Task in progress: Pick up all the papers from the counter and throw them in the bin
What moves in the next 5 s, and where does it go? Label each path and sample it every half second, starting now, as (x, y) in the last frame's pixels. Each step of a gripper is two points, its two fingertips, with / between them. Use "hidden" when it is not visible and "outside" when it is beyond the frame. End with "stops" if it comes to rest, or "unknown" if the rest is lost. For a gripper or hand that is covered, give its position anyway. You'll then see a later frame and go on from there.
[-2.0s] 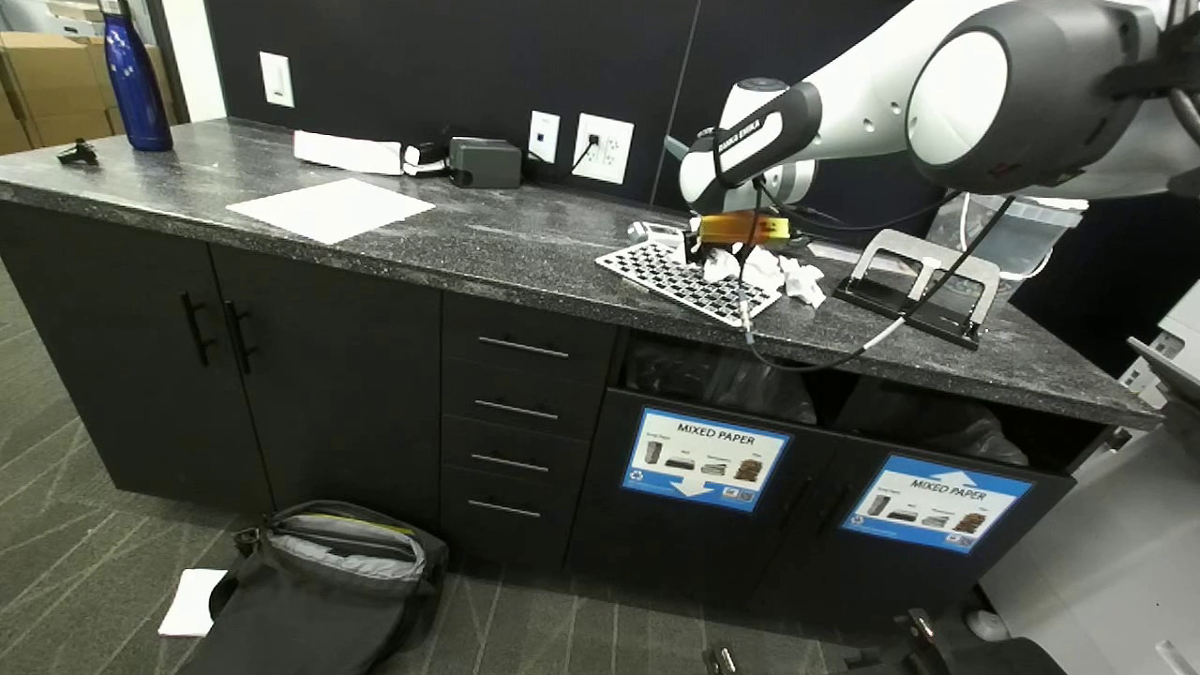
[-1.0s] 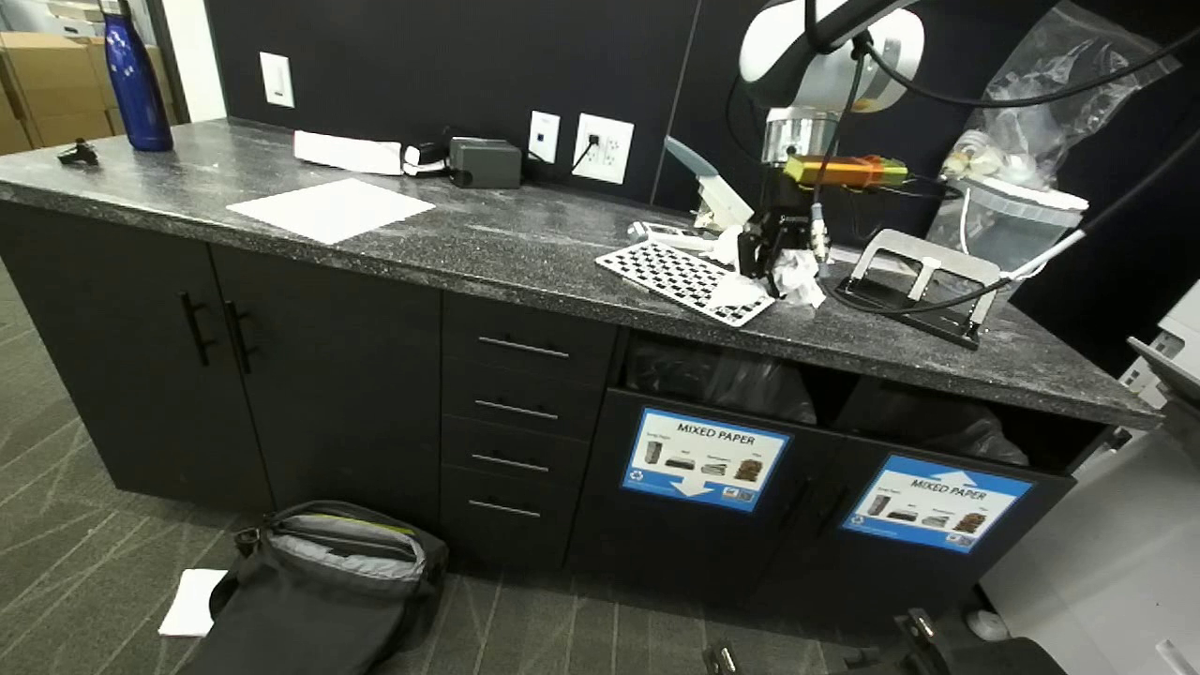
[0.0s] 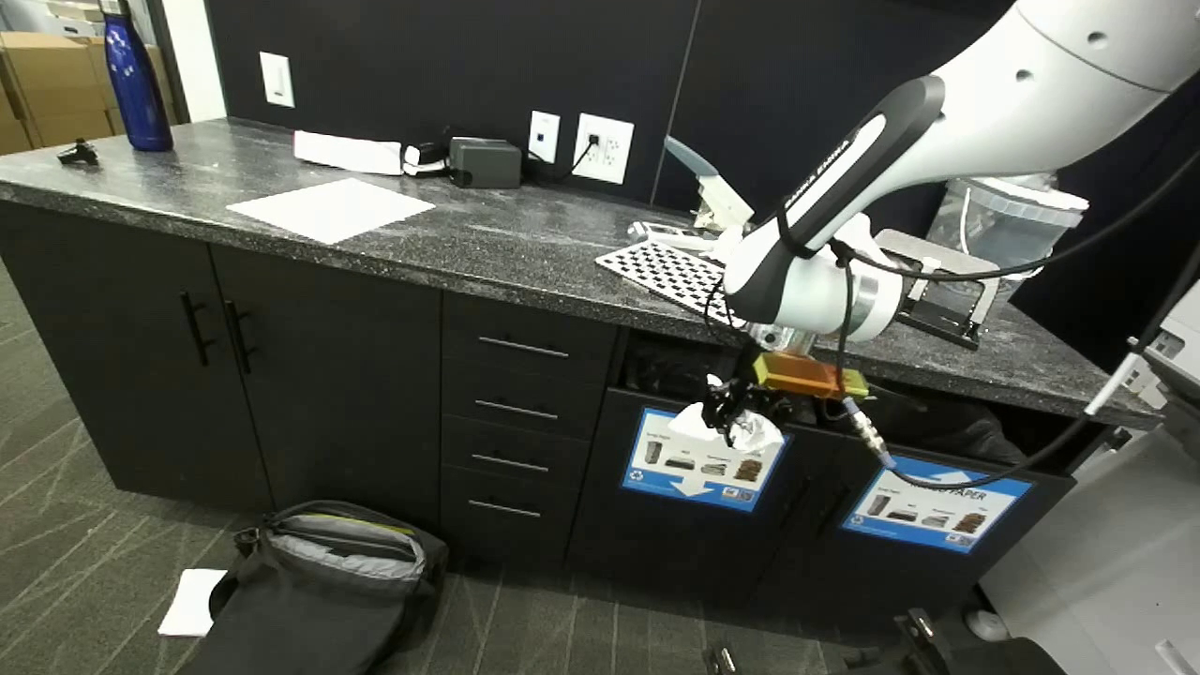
crumpled white paper: (727, 429) (702, 412) (690, 377) (690, 368) (690, 360) (688, 353) (686, 351) hidden hidden hidden hidden
gripper: (733, 448)/(727, 448) (705, 430)/(699, 429) (694, 410)/(688, 409) (692, 398)/(687, 397) (691, 386)/(687, 386) (688, 376)/(683, 376) (701, 373)/(675, 370) (720, 363)/(678, 360) (724, 386)/(681, 383) (762, 402)/(713, 400) (806, 344)/(751, 342)

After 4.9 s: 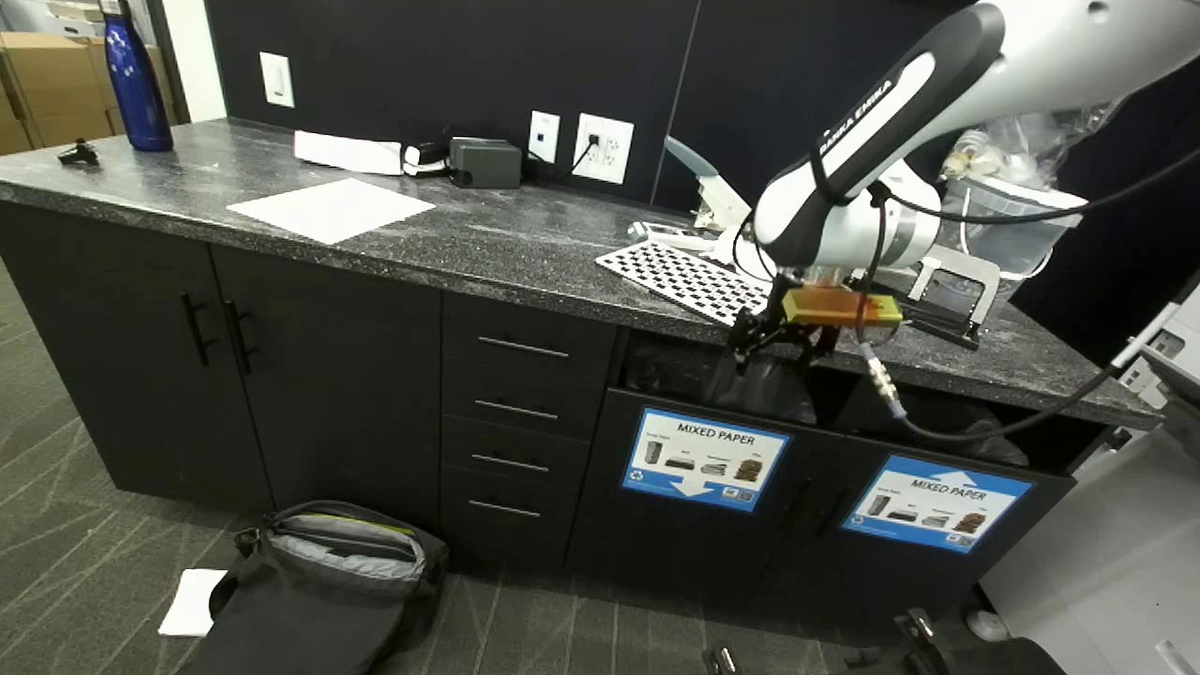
small crumpled white paper: hidden (802, 281) (802, 281) (803, 282) (807, 286) (811, 292) (818, 302) (830, 324) (833, 351) (806, 380) (779, 408)
gripper: (795, 377)/(742, 376) (828, 263)/(773, 260) (843, 277)/(792, 272) (826, 281)/(782, 274) (816, 290)/(792, 287) (807, 297)/(803, 296) (813, 310)/(809, 310) (829, 336)/(825, 335) (838, 367)/(834, 366) (817, 422)/(812, 421) (777, 428)/(773, 427)

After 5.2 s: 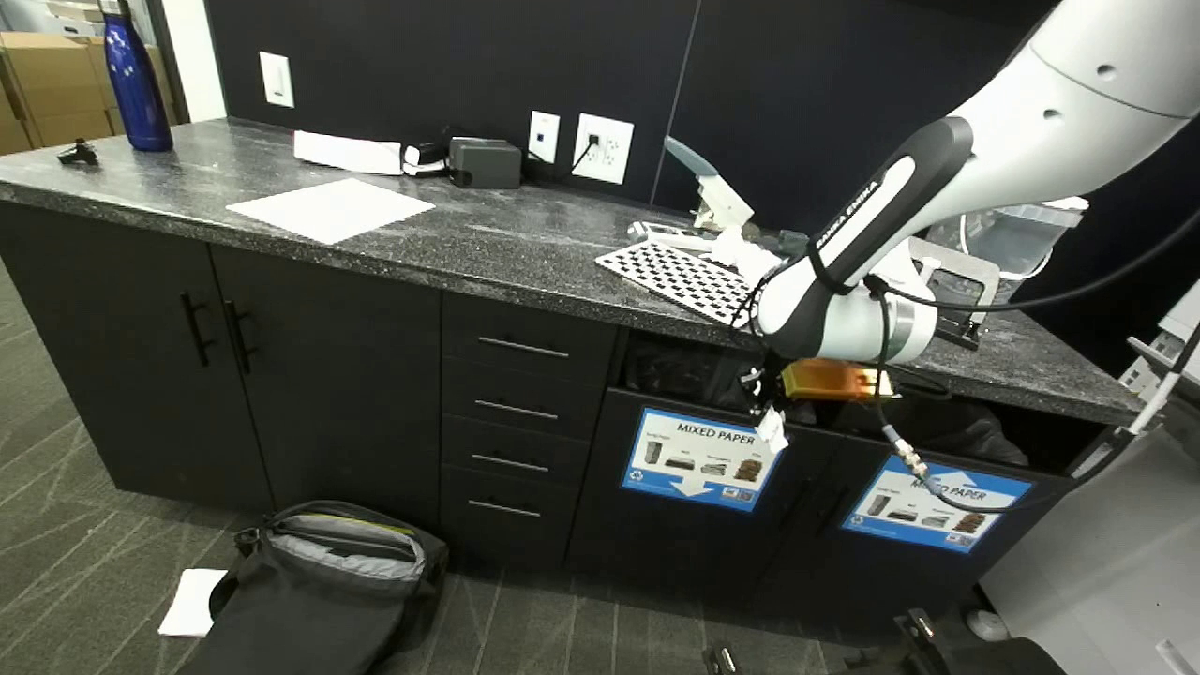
small crumpled white paper: (769, 420) (746, 408) (739, 378) (721, 380) (713, 371) hidden hidden hidden hidden hidden hidden
gripper: (759, 422)/(755, 422) (736, 409)/(731, 409) (732, 400)/(727, 399) (715, 399)/(711, 398) (713, 372)/(709, 371) (736, 379)/(718, 374) (744, 396)/(703, 383) (745, 395)/(698, 384) (775, 359)/(722, 347) (810, 251)/(760, 246) (780, 264)/(737, 265)

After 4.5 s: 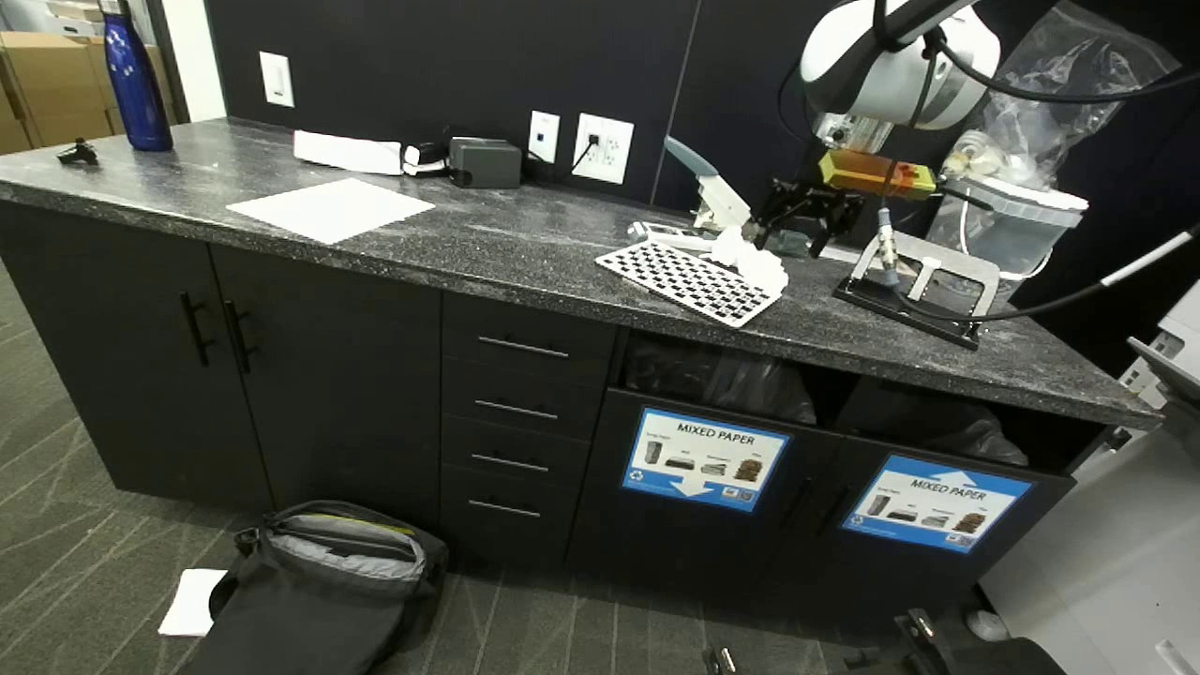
large crumpled white paper: (750, 261) (750, 261) (750, 261) (750, 261) (752, 259) (752, 257) (758, 257) (776, 261) (790, 257) (817, 268) (872, 296)
gripper: (812, 254)/(760, 249) (781, 263)/(737, 263) (791, 250)/(750, 257) (783, 258)/(744, 266) (792, 269)/(755, 276) (778, 275)/(761, 278) (777, 278)/(774, 279) (797, 280)/(794, 281) (815, 269)/(811, 270) (842, 264)/(837, 265) (899, 296)/(893, 297)

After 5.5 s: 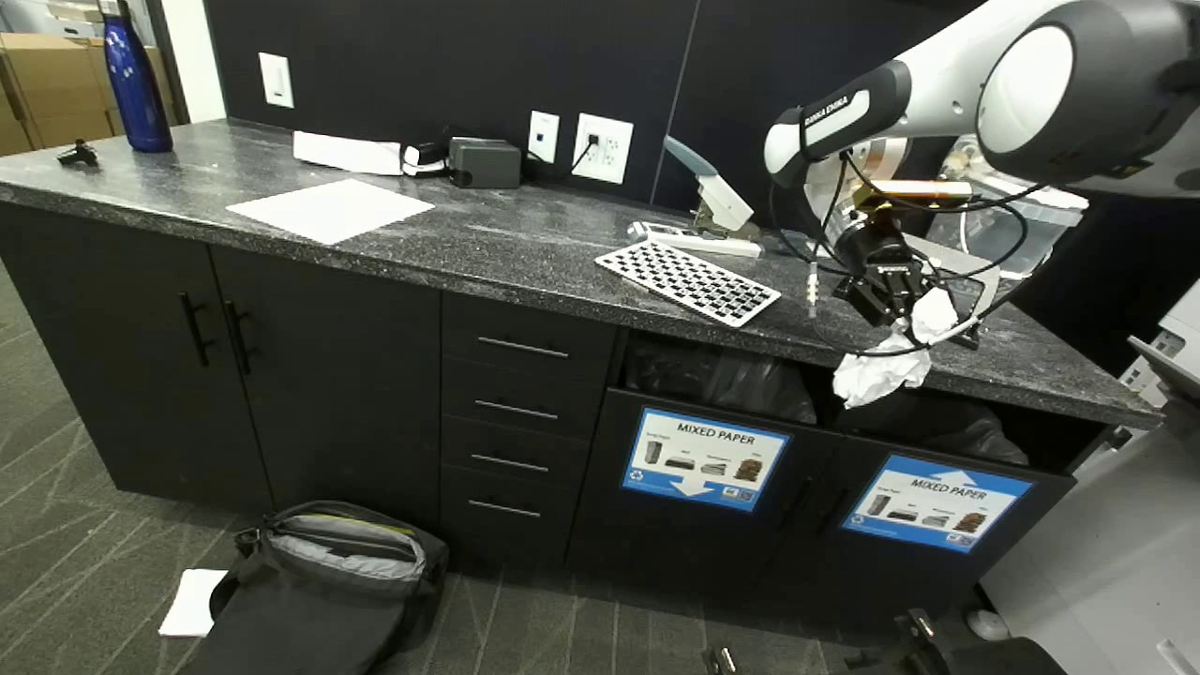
large crumpled white paper: (893, 352) (827, 363) (783, 392) (754, 446) (723, 432) (708, 406) (711, 375) (714, 364) hidden hidden hidden
gripper: (934, 345)/(928, 345) (866, 369)/(861, 368) (817, 408)/(813, 408) (783, 470)/(778, 470) (740, 463)/(735, 463) (721, 437)/(717, 437) (727, 402)/(723, 401) (738, 378)/(727, 377) (748, 390)/(712, 385) (749, 410)/(704, 408) (785, 431)/(733, 431)

